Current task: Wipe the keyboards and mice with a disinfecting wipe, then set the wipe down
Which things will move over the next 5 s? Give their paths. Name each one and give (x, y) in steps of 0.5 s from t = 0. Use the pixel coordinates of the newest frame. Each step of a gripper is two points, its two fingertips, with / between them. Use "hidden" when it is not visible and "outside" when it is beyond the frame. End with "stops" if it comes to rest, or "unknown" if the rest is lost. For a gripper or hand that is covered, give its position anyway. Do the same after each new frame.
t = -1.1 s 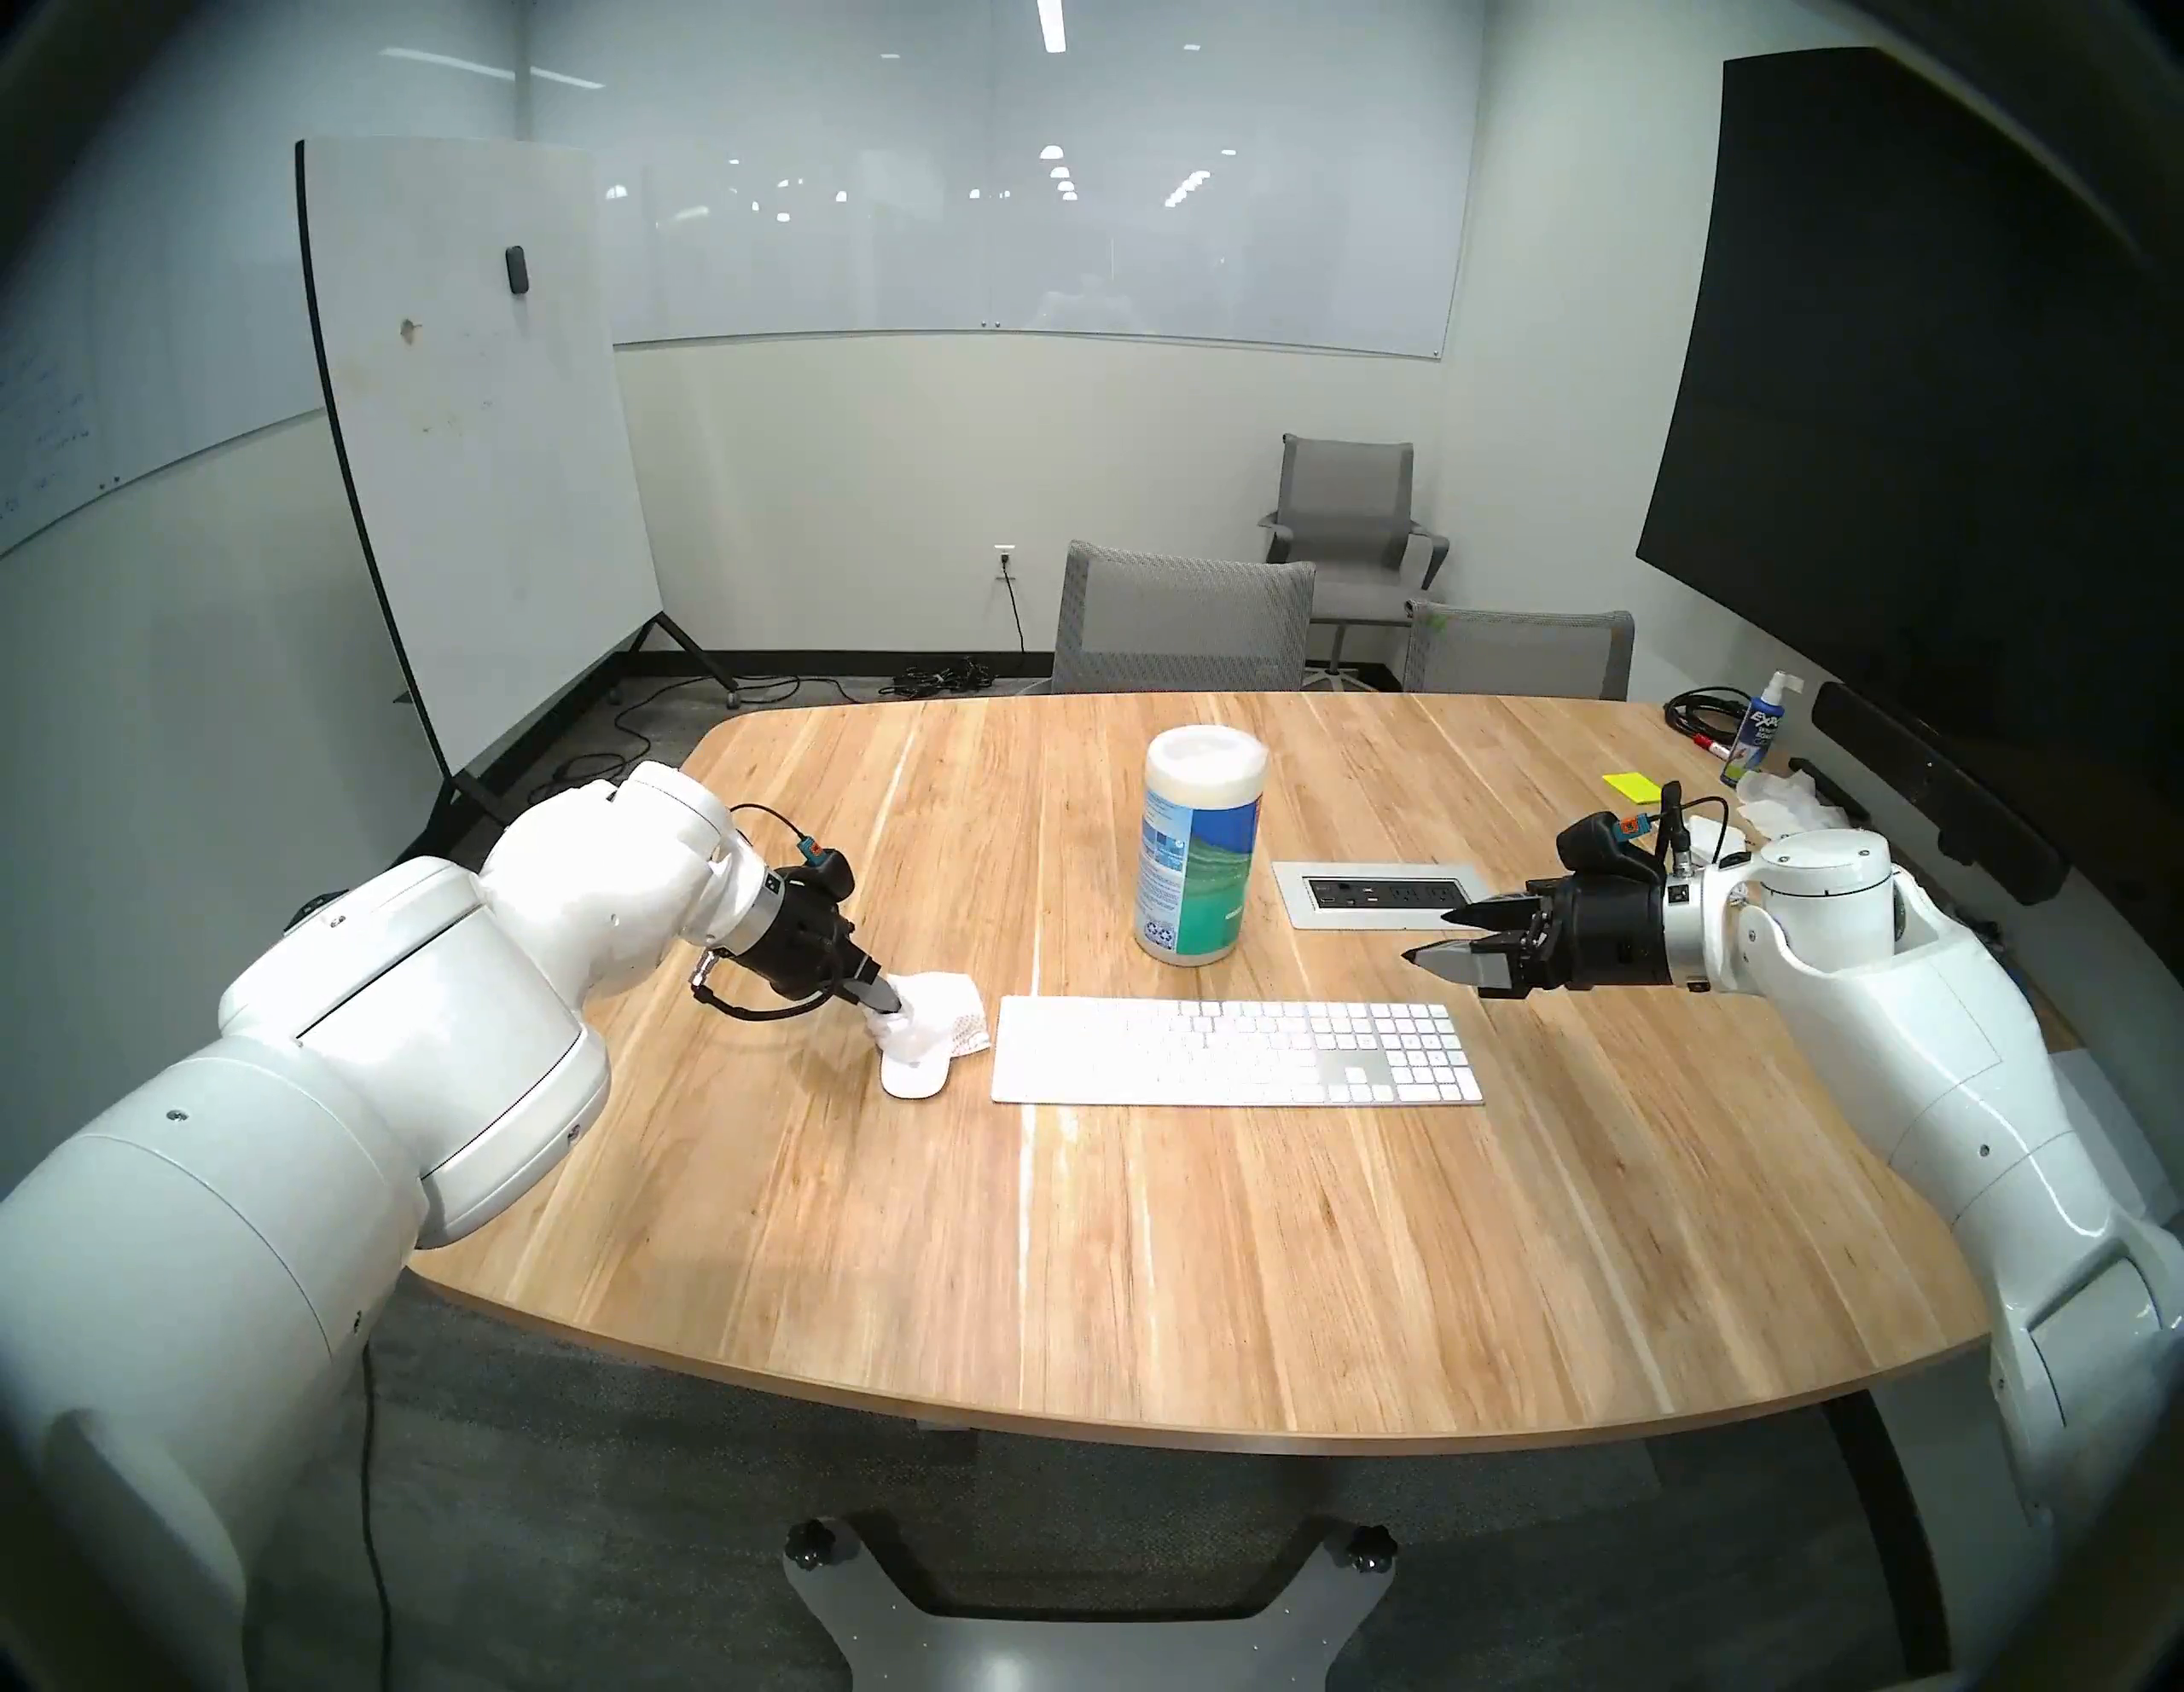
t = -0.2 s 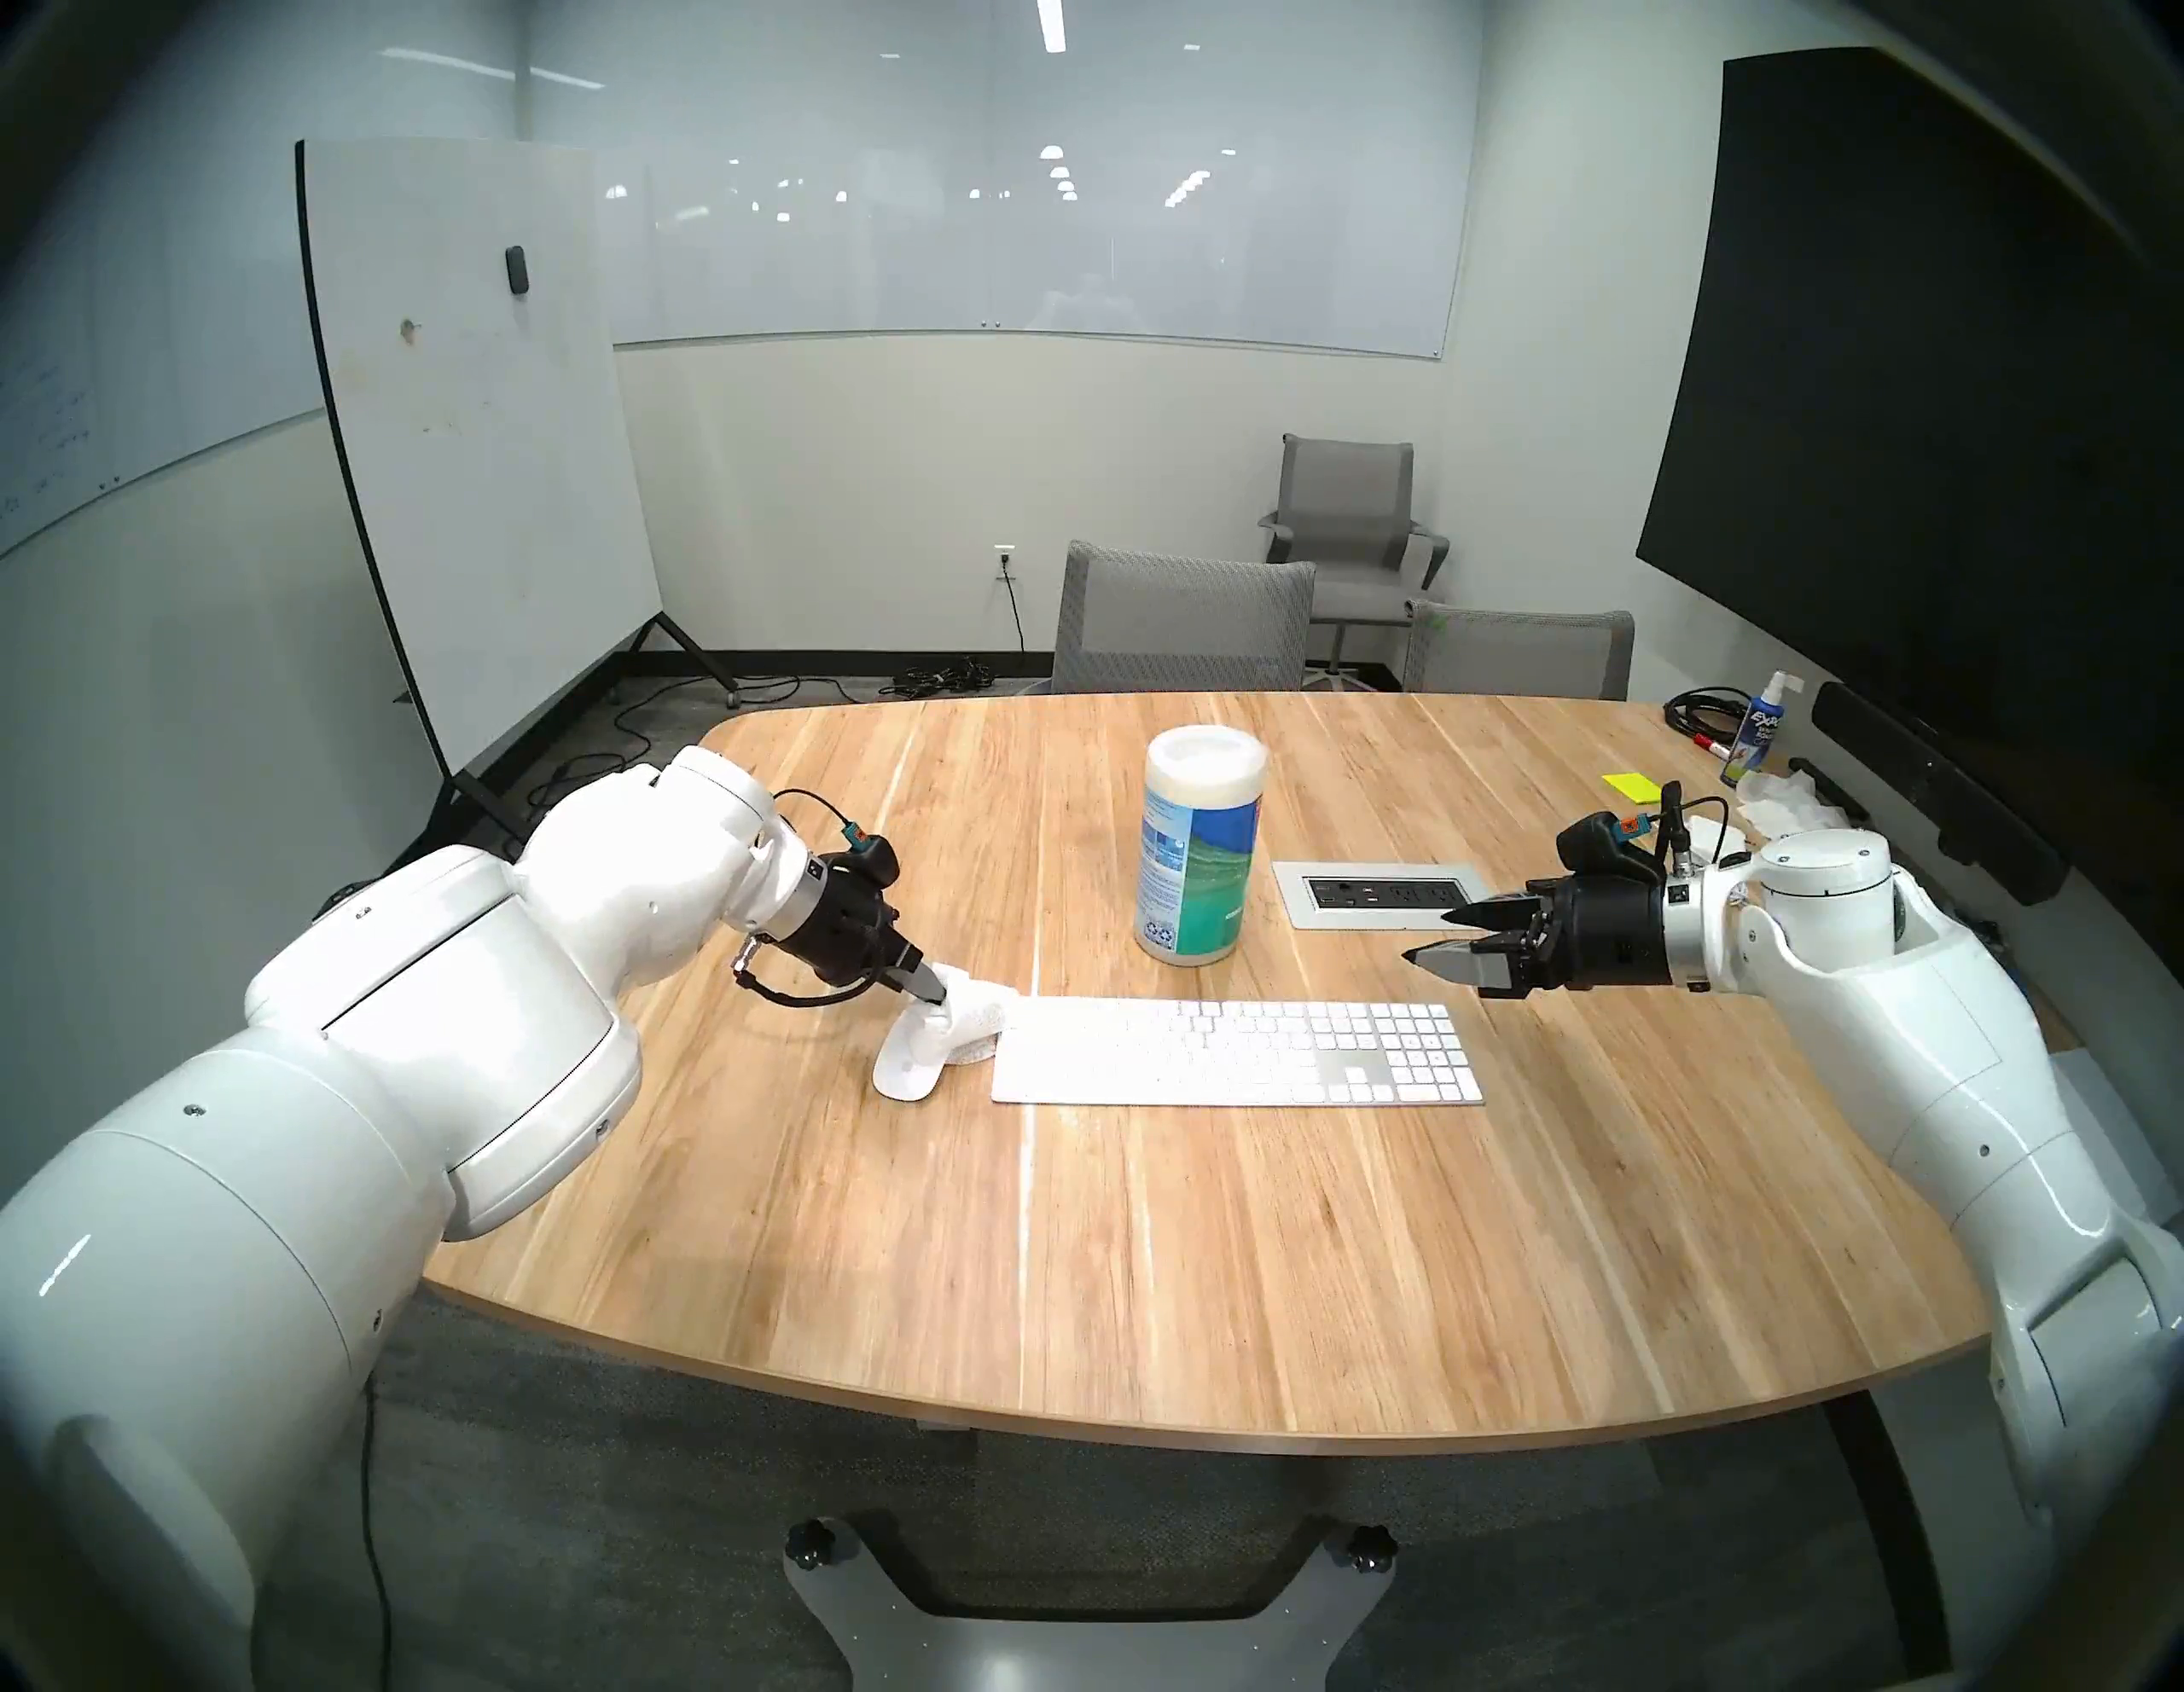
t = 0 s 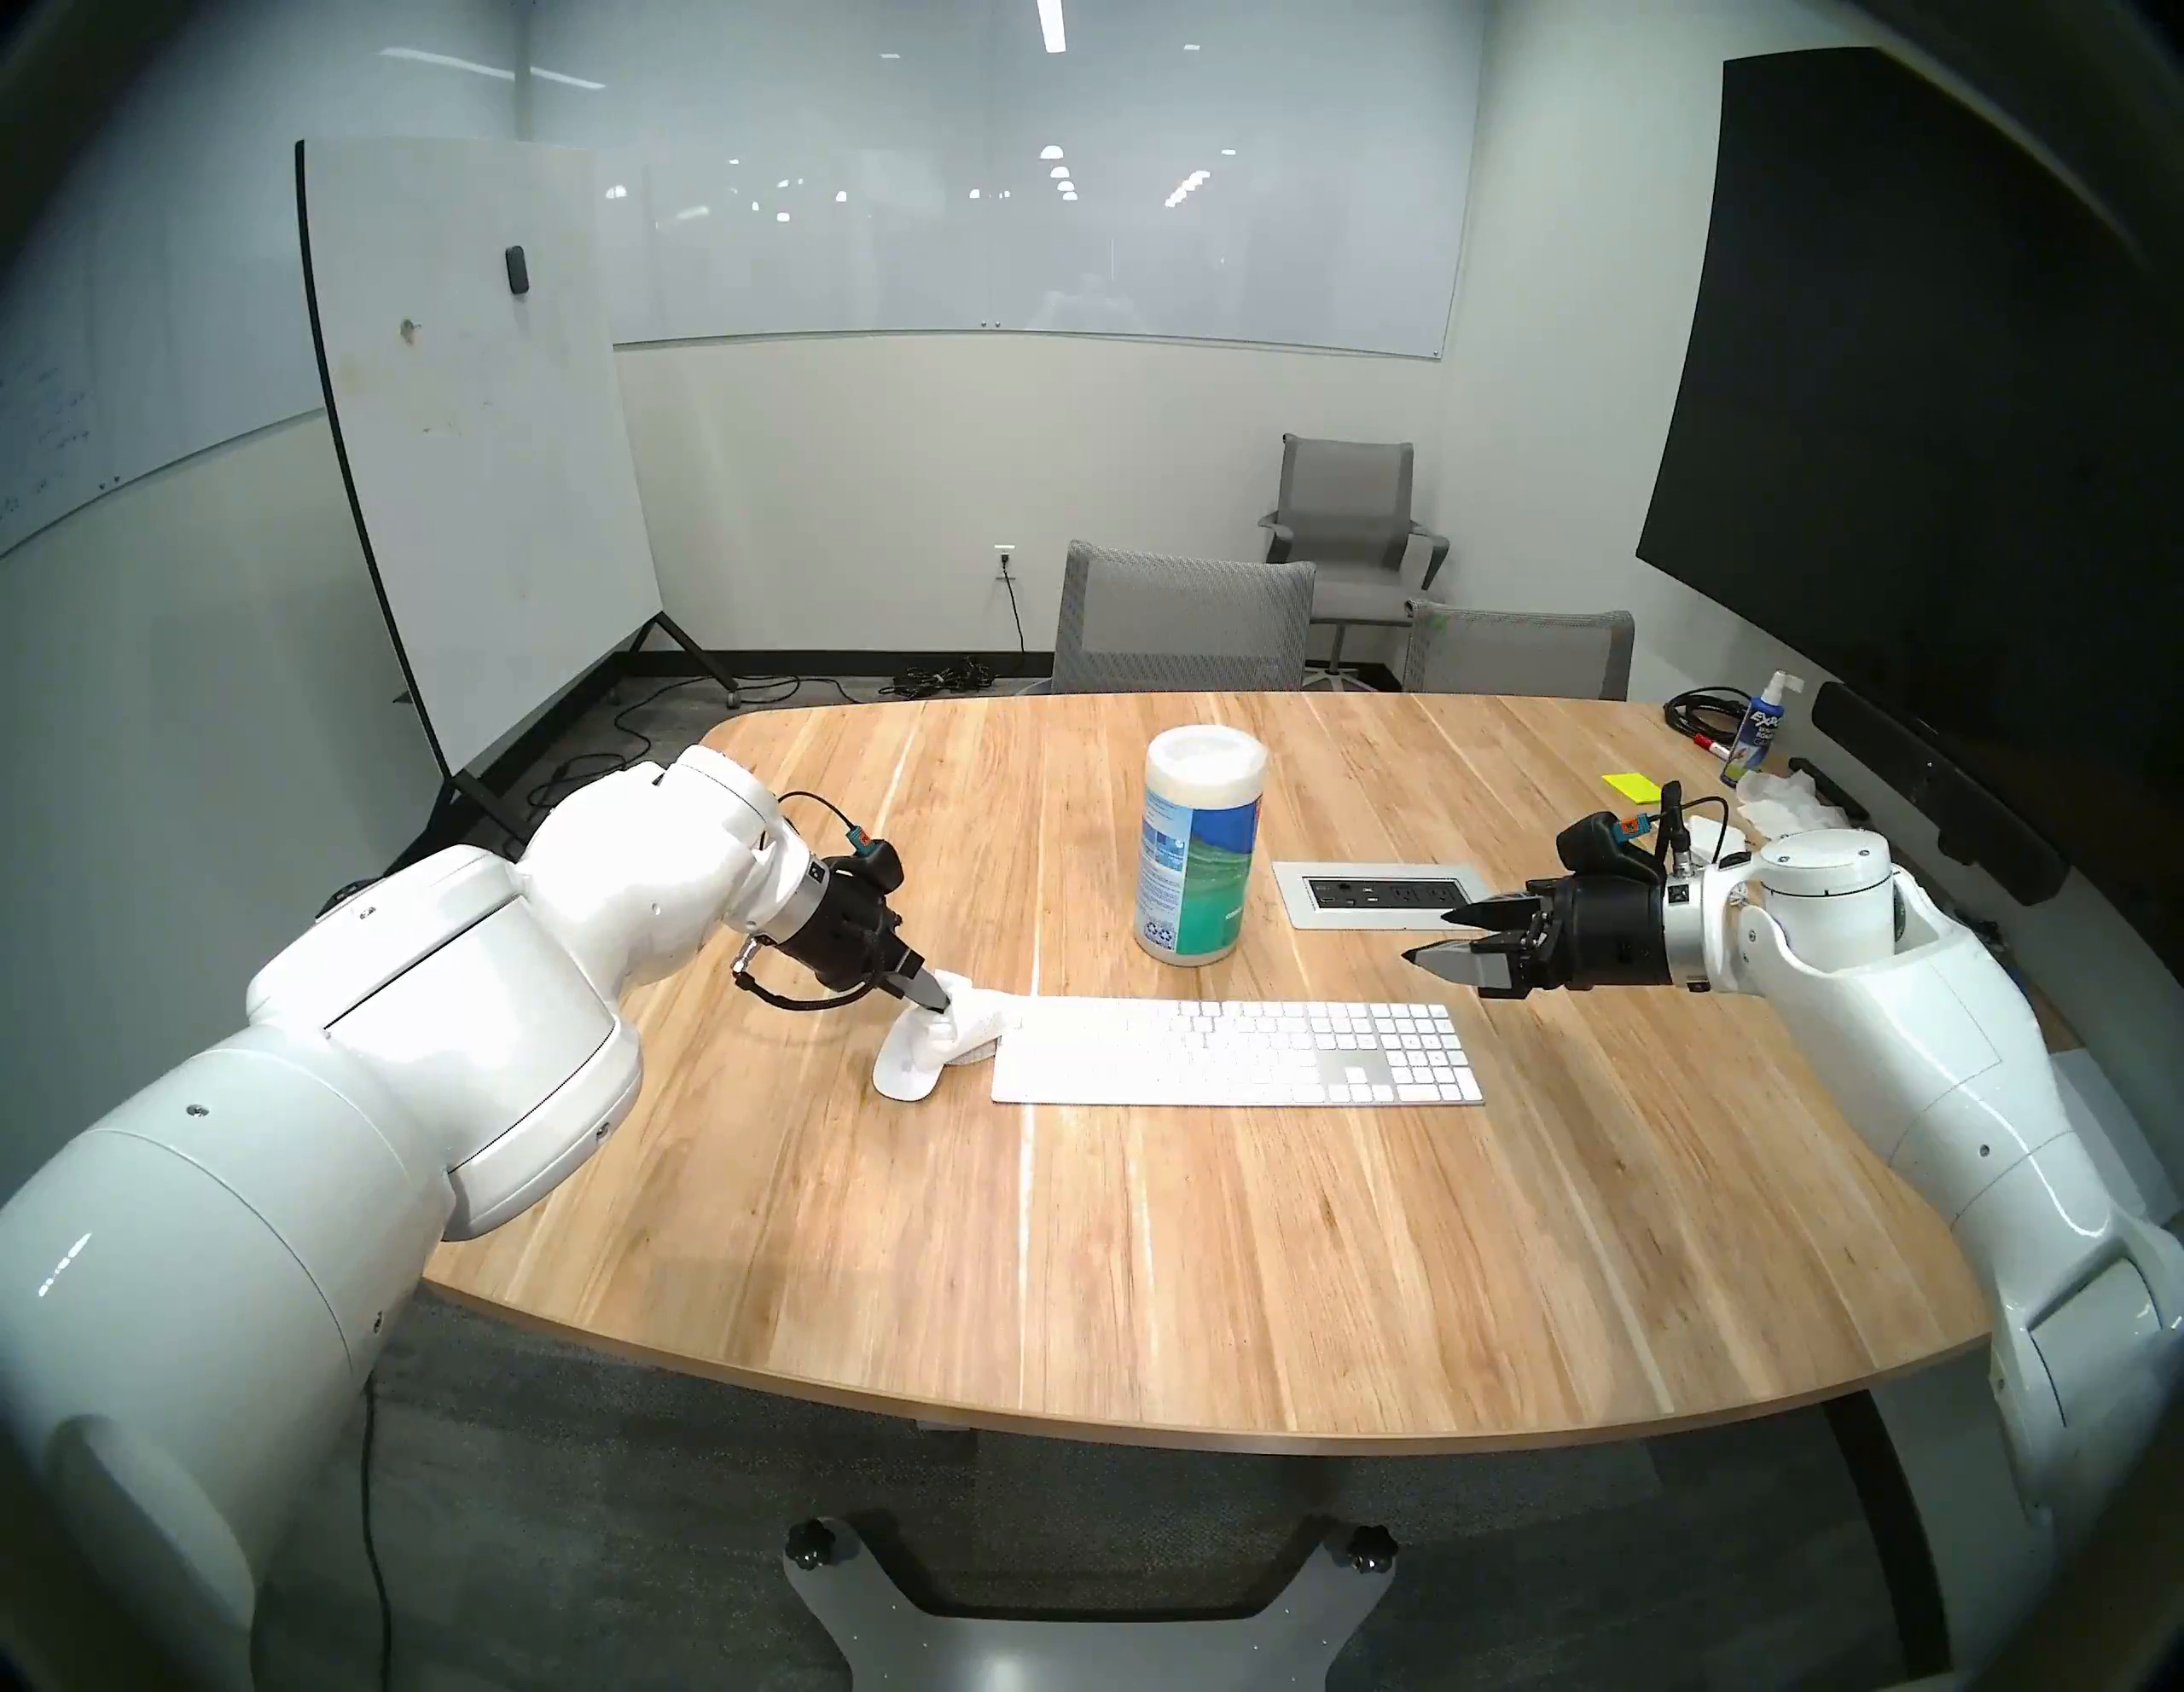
white disinfecting wipe: (959, 1017) (945, 1044) (947, 1050) (949, 1055) (947, 1063) (934, 1075) (912, 1095) (891, 1116) (881, 1100) (863, 1075) (829, 1048)
robot's left gripper: (945, 997)/(947, 998) (938, 1020)/(939, 1021) (921, 1025)/(923, 1026) (949, 1039)/(950, 1040) (939, 1034)/(940, 1035) (925, 1068)/(926, 1069) (891, 1088)/(893, 1089) (864, 1095)/(866, 1096) (846, 1073)/(848, 1073) (837, 1037)/(839, 1038) (799, 1007)/(801, 1008)

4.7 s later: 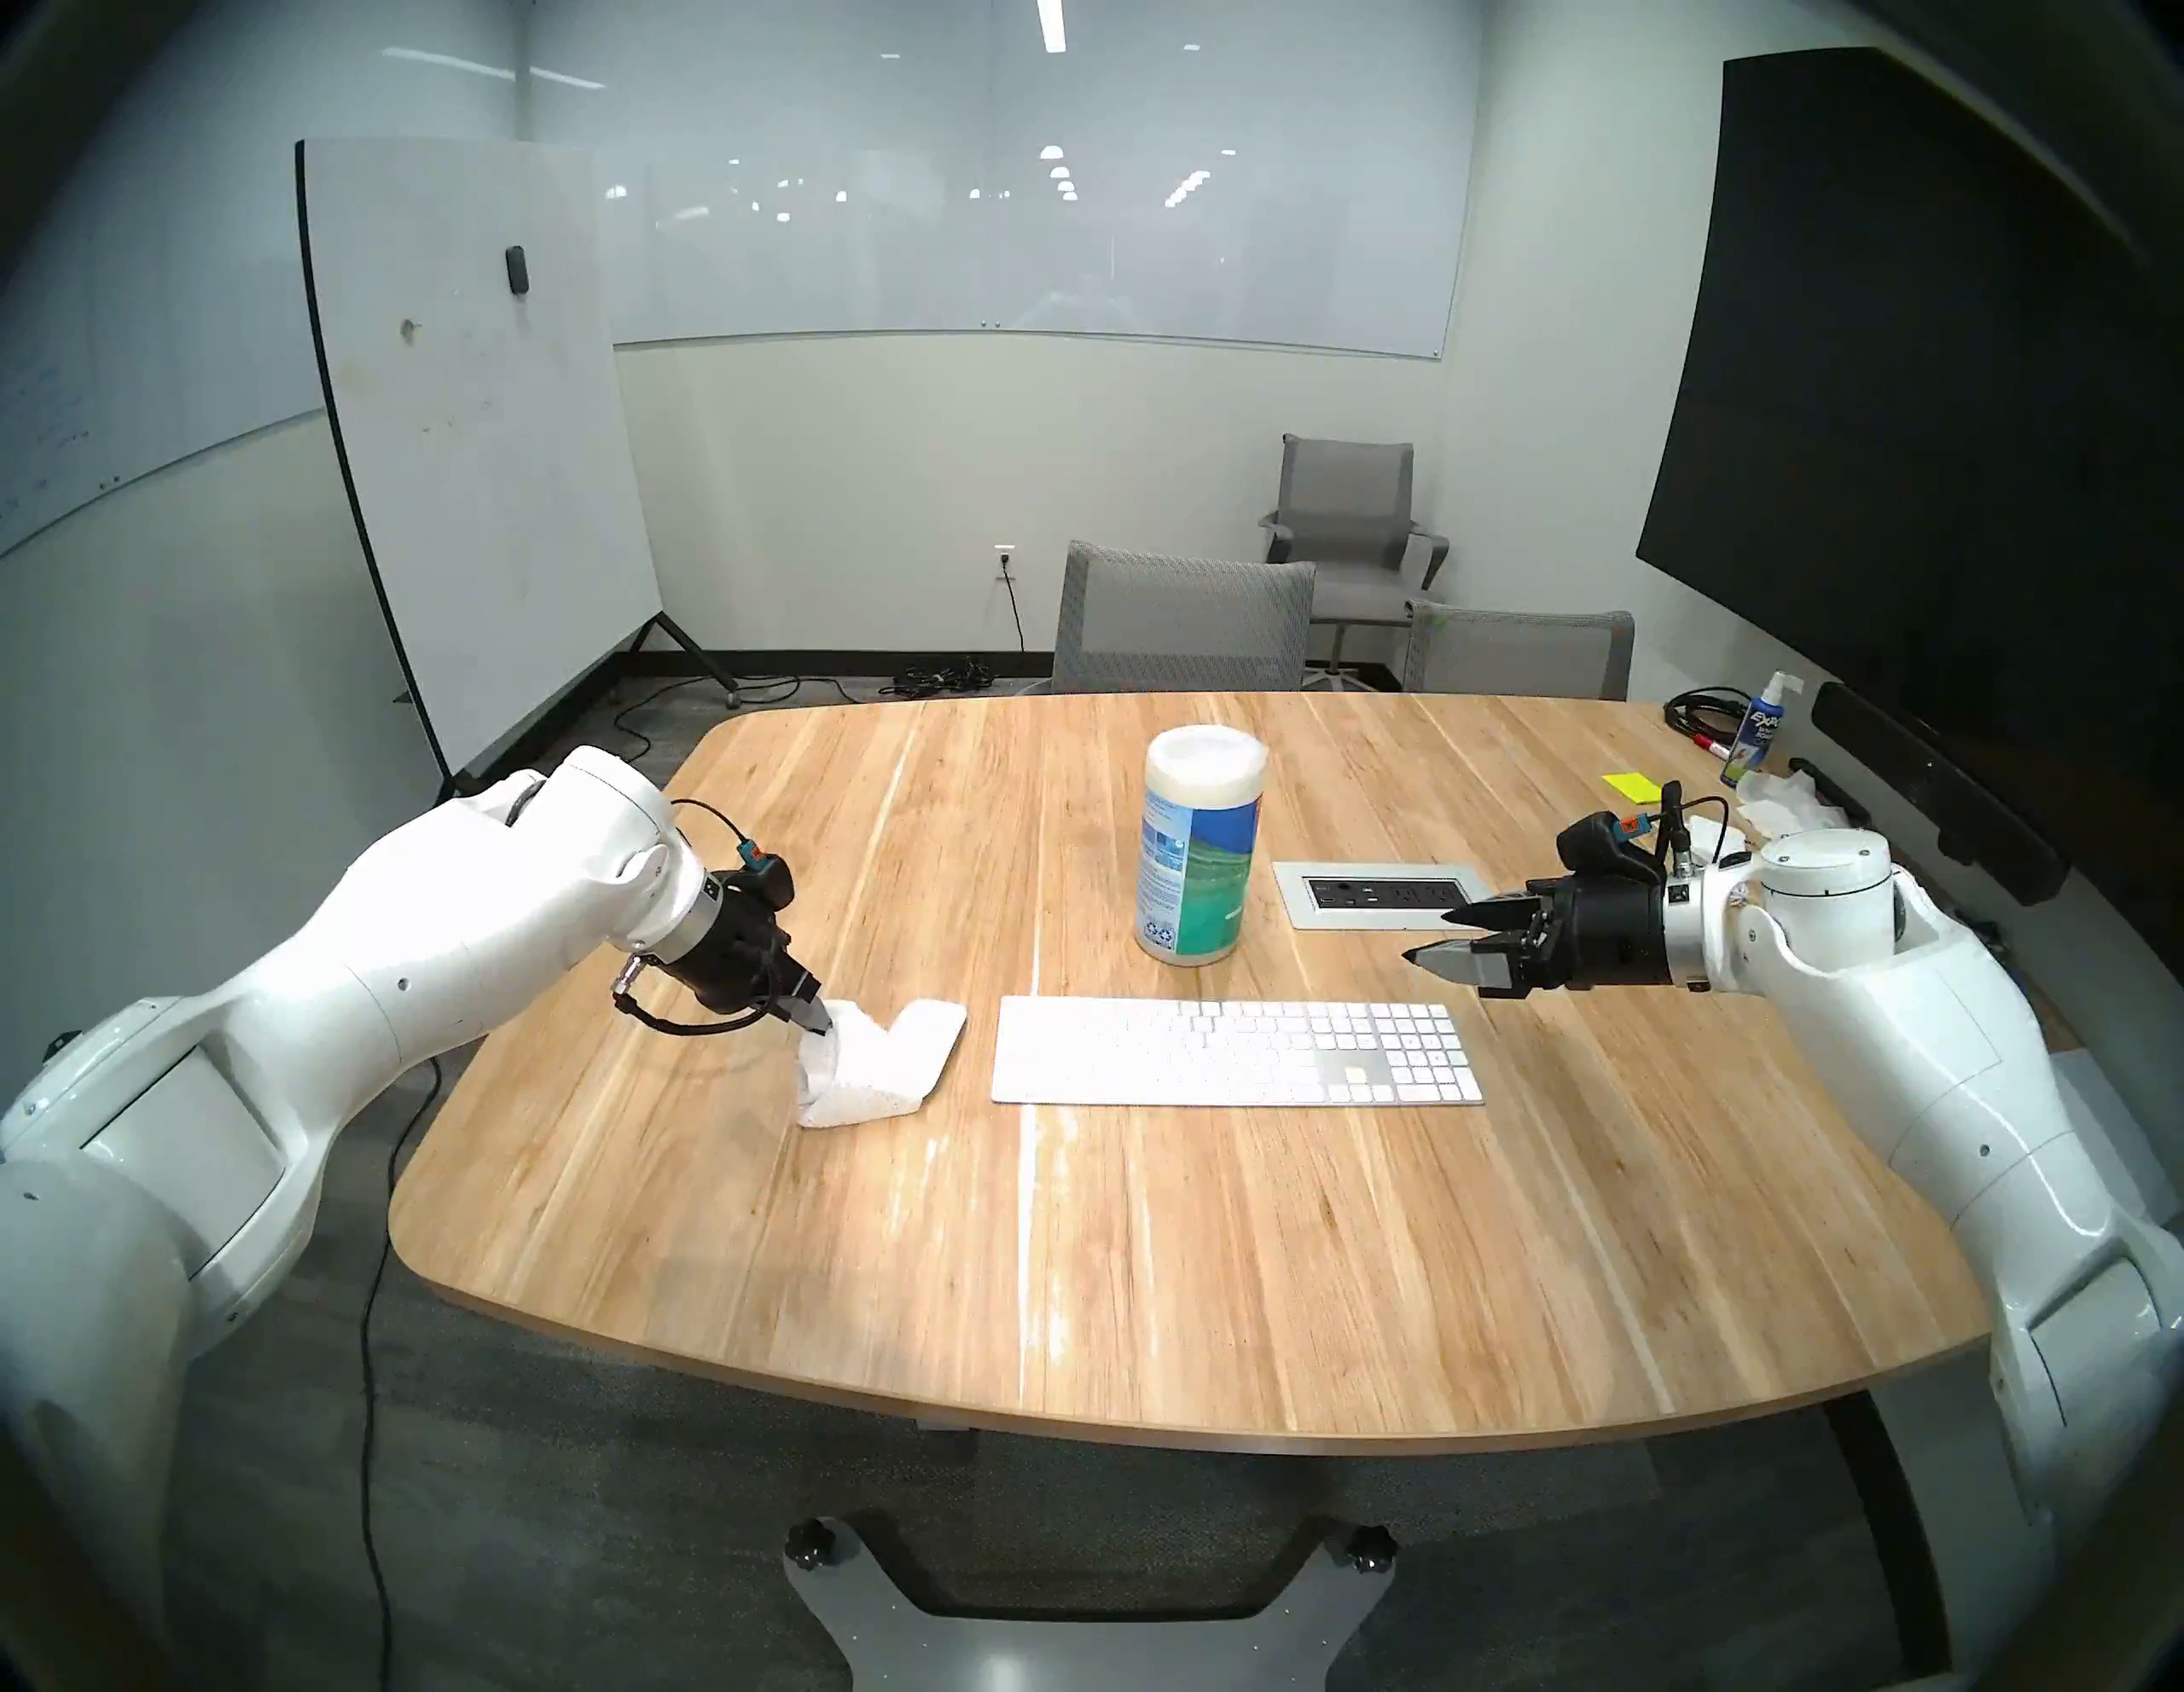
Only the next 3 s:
white disinfecting wipe: (853, 1064) (813, 1038) (772, 1012) (777, 996) (792, 984) stops
robot's left gripper: (829, 1024)/(831, 1024) (782, 997)/(784, 998) (743, 959)/(745, 960) (744, 912)/(746, 913) (760, 894)/(816, 926) (796, 848)/(849, 886) (840, 821)/(883, 873)

